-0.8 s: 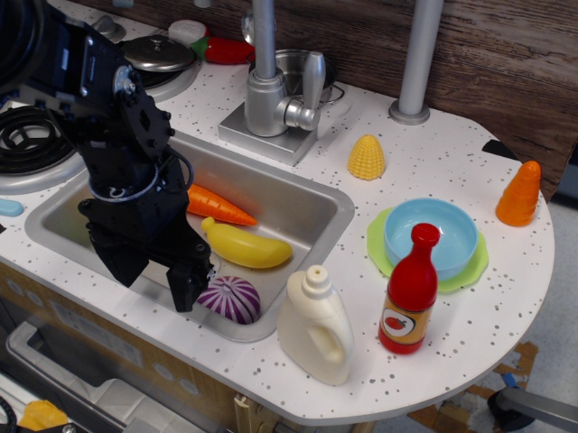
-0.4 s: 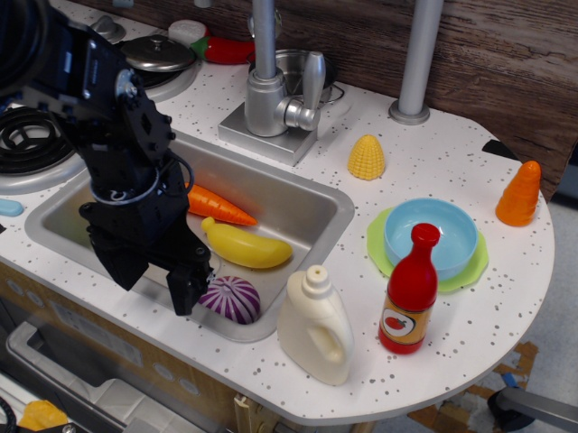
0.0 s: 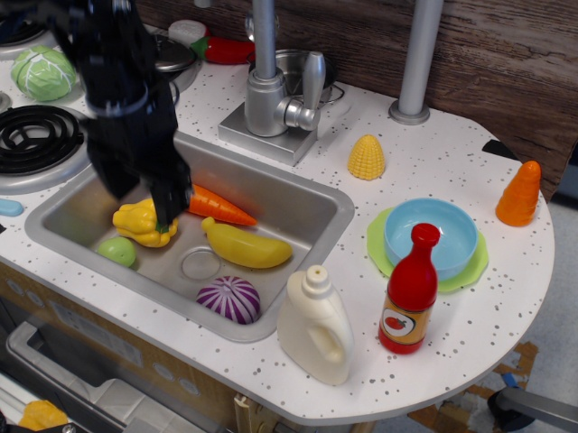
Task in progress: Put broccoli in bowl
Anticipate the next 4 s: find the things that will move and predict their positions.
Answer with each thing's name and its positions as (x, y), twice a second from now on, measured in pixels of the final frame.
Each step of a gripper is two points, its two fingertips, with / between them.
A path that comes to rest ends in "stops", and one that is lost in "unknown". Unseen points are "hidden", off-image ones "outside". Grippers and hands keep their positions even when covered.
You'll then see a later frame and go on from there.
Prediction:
green toy broccoli: hidden (137, 115) (137, 115) (135, 113) (135, 113) (179, 125) (256, 147) (364, 159) (422, 198)
black robot gripper: (118, 197)/(167, 223) (124, 121)/(159, 148) (117, 96)/(146, 123) (115, 105)/(137, 130) (116, 112)/(135, 135) (157, 127)/(190, 148) (229, 153)/(279, 171) (331, 172)/(394, 183) (385, 175)/(458, 182)

